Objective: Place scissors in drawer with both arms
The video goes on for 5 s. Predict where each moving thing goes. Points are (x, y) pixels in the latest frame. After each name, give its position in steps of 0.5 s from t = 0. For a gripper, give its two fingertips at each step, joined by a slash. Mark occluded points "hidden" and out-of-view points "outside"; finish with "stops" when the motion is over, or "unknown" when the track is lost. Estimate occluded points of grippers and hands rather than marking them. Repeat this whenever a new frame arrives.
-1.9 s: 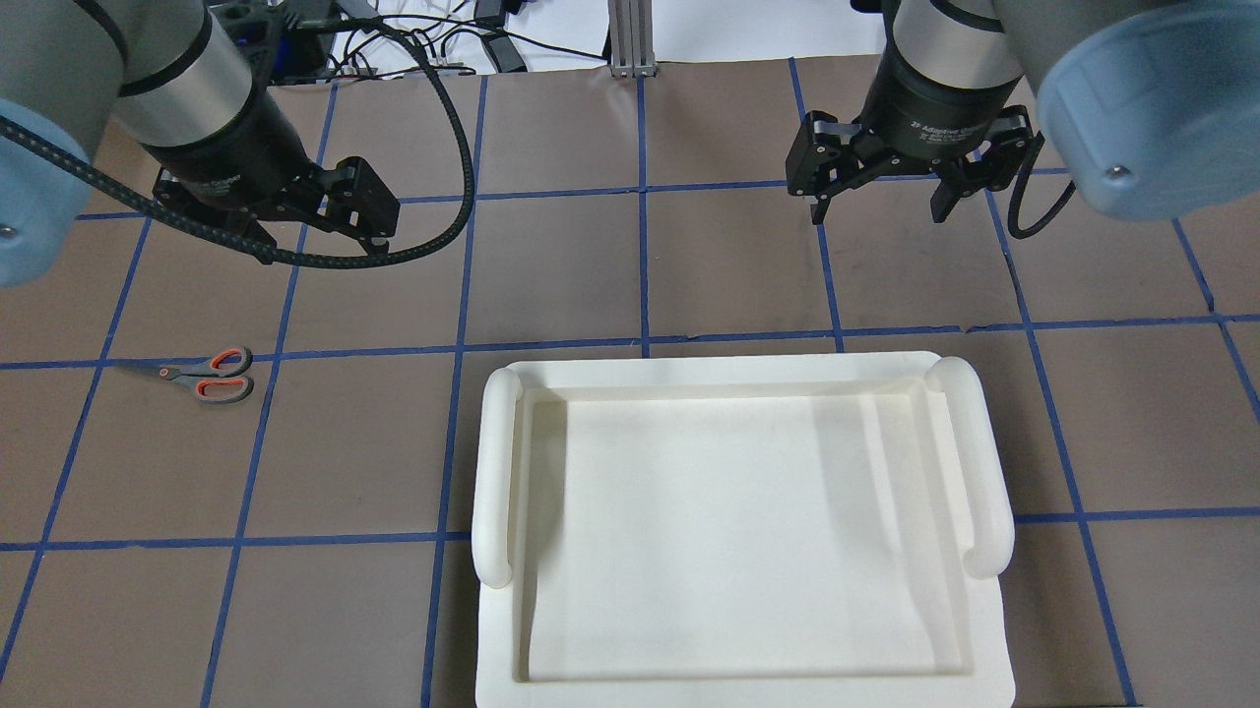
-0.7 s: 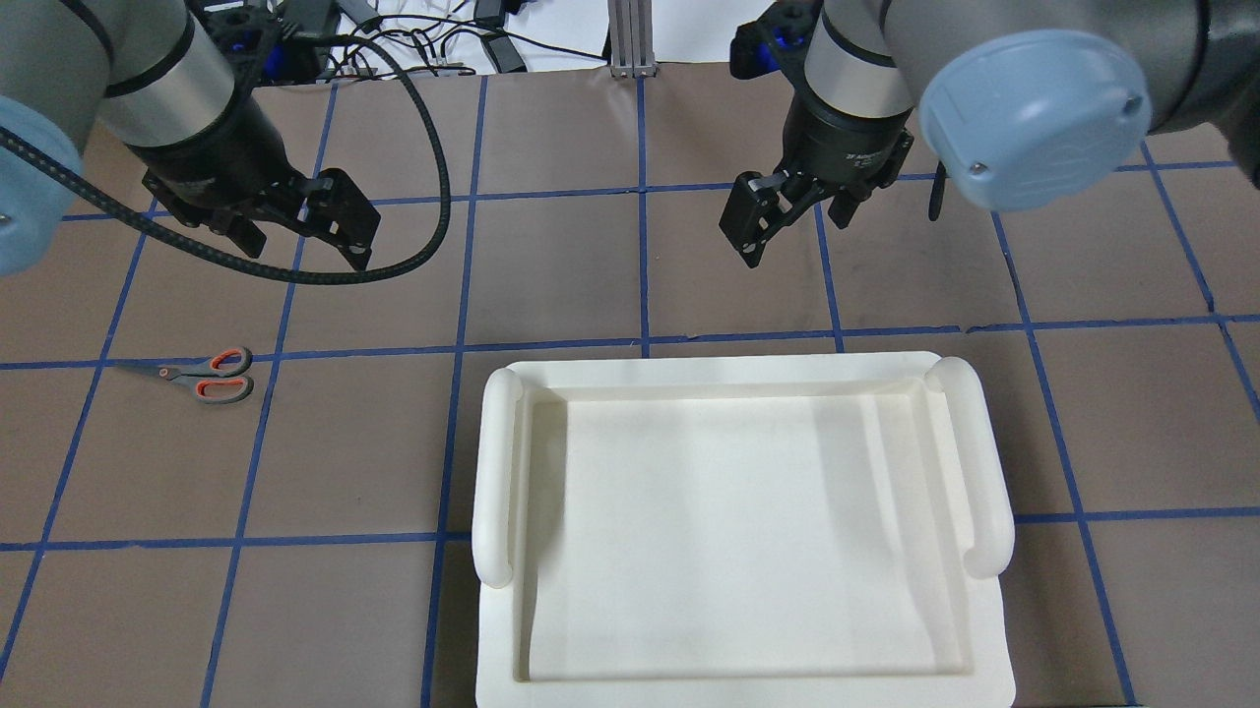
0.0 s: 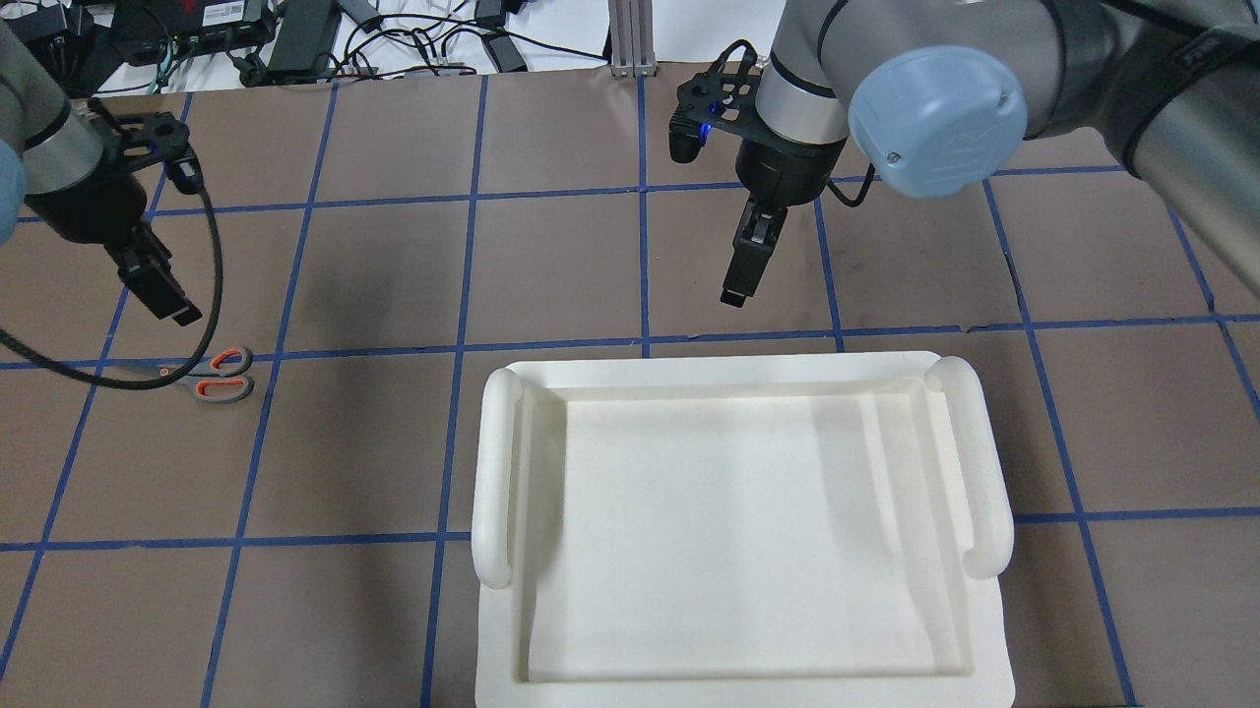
scissors with orange and grey handles: (197, 374) (197, 374) (197, 374) (197, 374) (197, 374) (197, 374) (197, 374) (197, 374) (191, 379) (186, 374) (183, 352)
wooden drawer with white handle: hidden hidden hidden hidden hidden hidden hidden (704, 463) (701, 443) (697, 427) (696, 414)
cabinet with white tray top: (738, 527) (738, 527) (738, 527) (738, 527) (738, 527) (738, 527) (738, 527) (738, 525) (734, 508) stops
robot's left gripper: (169, 262)/(200, 316) (155, 285)/(147, 345) (172, 312)/(139, 369) (184, 336)/(152, 393) (180, 347)/(150, 404) (187, 348)/(160, 404) (192, 352)/(166, 405) (196, 362)/(174, 406) (192, 374)/(182, 395) (184, 368)/(174, 388) (176, 354)/(167, 374)
robot's right gripper: (733, 298)/(754, 240) (723, 340)/(722, 286) (708, 375)/(700, 324) (709, 387)/(699, 341) (710, 394)/(700, 352) (714, 390)/(701, 353) (709, 372)/(698, 339) (702, 343)/(691, 311) (697, 324)/(686, 293) (692, 310)/(682, 279) (690, 300)/(680, 269)

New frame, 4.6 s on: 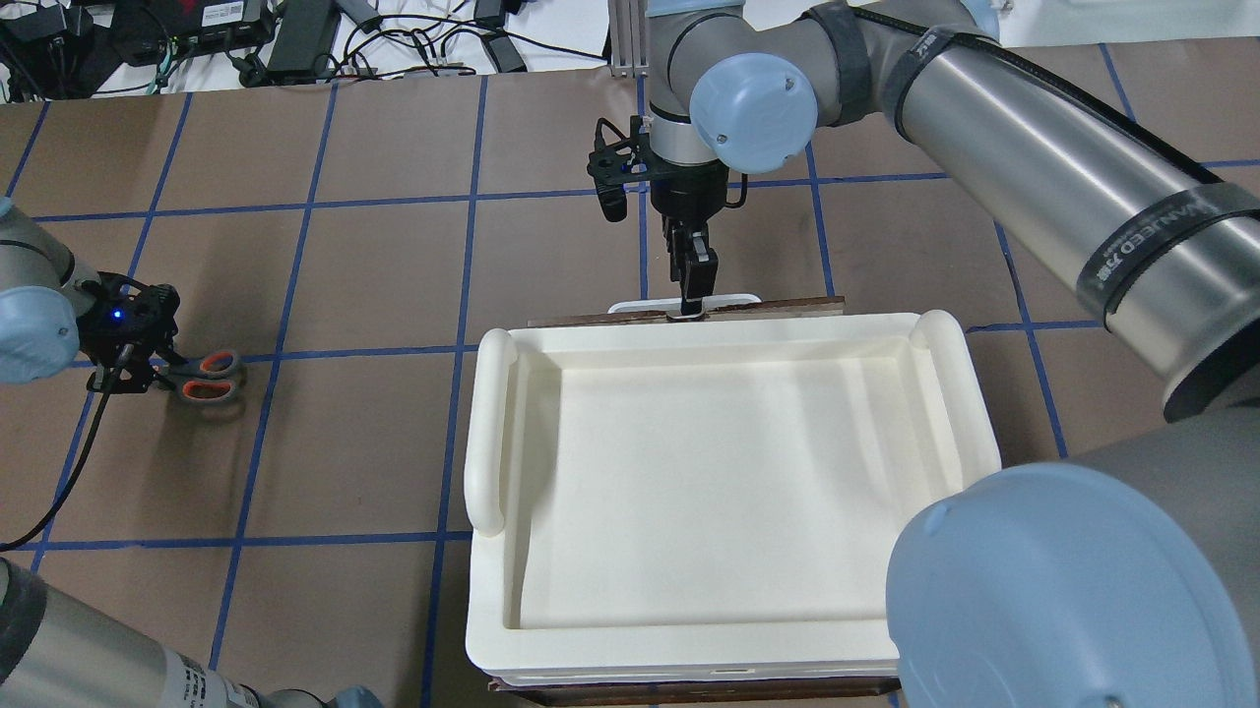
scissors with orange and grey handles: (185, 374) (183, 349) (181, 325) (179, 300) (186, 280) (193, 259) (218, 245) (299, 230) (416, 234) (520, 251) (598, 267)
wooden drawer with white handle: (697, 425) (696, 412) (696, 399) (695, 386) (694, 379) stops
cabinet with white tray top: (730, 490) (733, 500) (736, 510) (738, 521) stops
robot's left gripper: (183, 367)/(173, 387) (174, 349)/(164, 369) (161, 319)/(151, 339) (175, 289)/(165, 310) (174, 265)/(162, 287) (186, 251)/(175, 273) (209, 235)/(198, 258) (287, 221)/(279, 245) (404, 229)/(400, 253) (501, 248)/(502, 273) (586, 266)/(590, 291)
robot's right gripper: (692, 309)/(682, 278) (690, 298)/(679, 267) (692, 285)/(681, 255) (691, 268)/(681, 237) (691, 257)/(681, 226) (692, 248)/(683, 216) (703, 212)/(693, 173) (778, 195)/(775, 122) (859, 224)/(917, 144) (870, 209)/(982, 182) (866, 209)/(984, 201)

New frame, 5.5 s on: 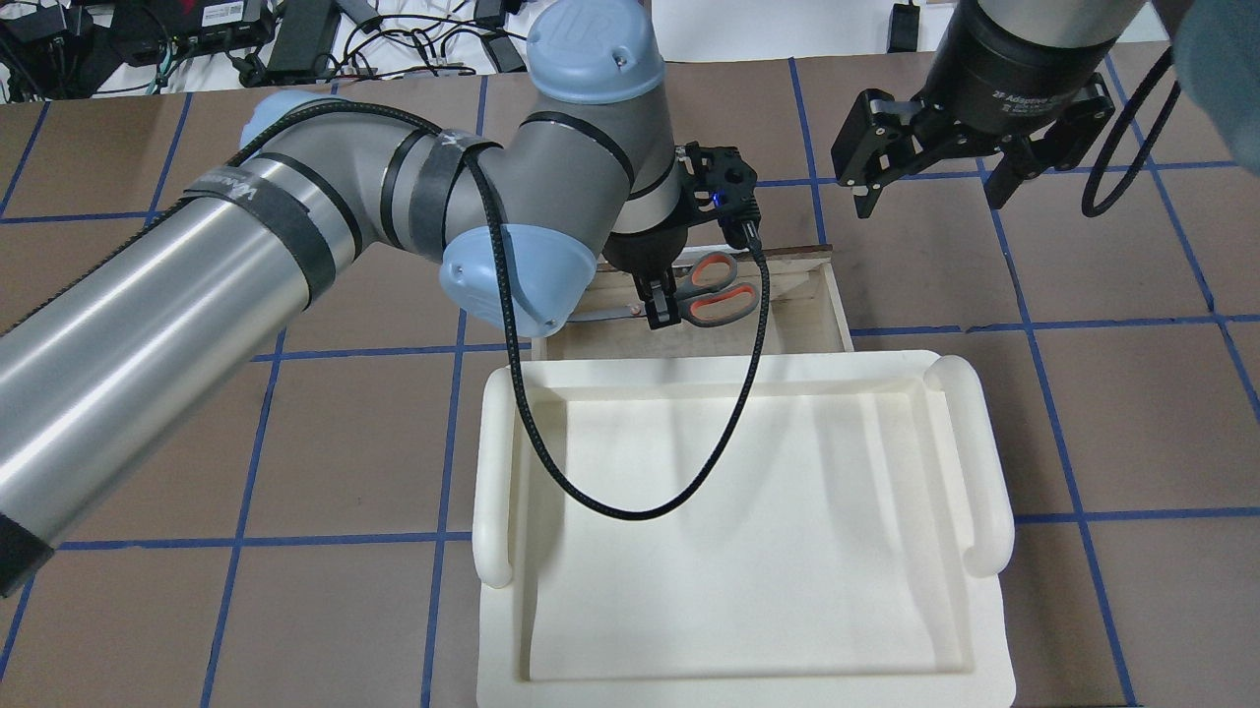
scissors with orange and grey handles: (681, 301) (693, 317) (693, 330) (692, 339) stops
robot's left gripper: (658, 295)/(664, 320) (667, 315)/(674, 339) (669, 329)/(675, 352) (672, 339)/(678, 362) (672, 335)/(680, 369) (669, 305)/(681, 360) (640, 263)/(653, 320) (534, 206)/(554, 262) (419, 180)/(469, 225) (356, 200)/(444, 220) (324, 222)/(423, 224)

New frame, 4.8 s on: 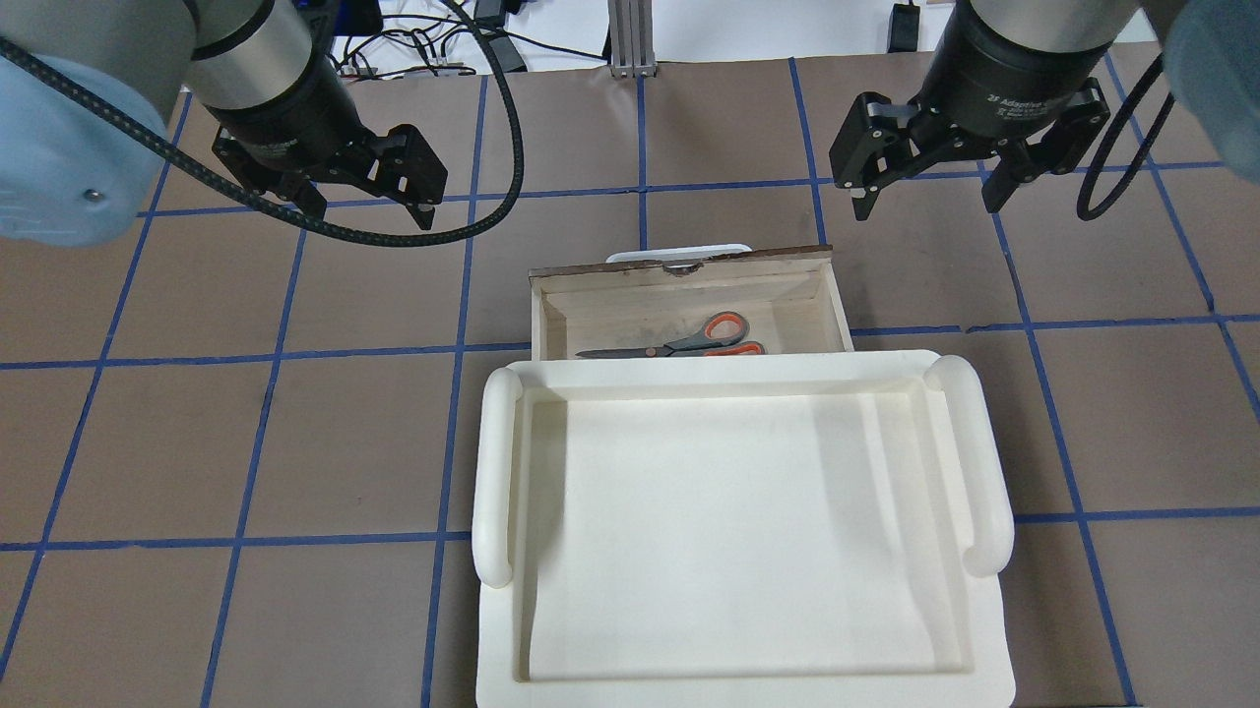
robot's left gripper: (328, 215)/(426, 221) (319, 230)/(419, 230) (309, 243)/(410, 245) (319, 252)/(418, 253) (314, 270)/(411, 271) (302, 240)/(399, 240) (287, 231)/(387, 232) (283, 218)/(382, 215) (278, 210)/(379, 203) (273, 210)/(376, 203) (275, 223)/(377, 217)

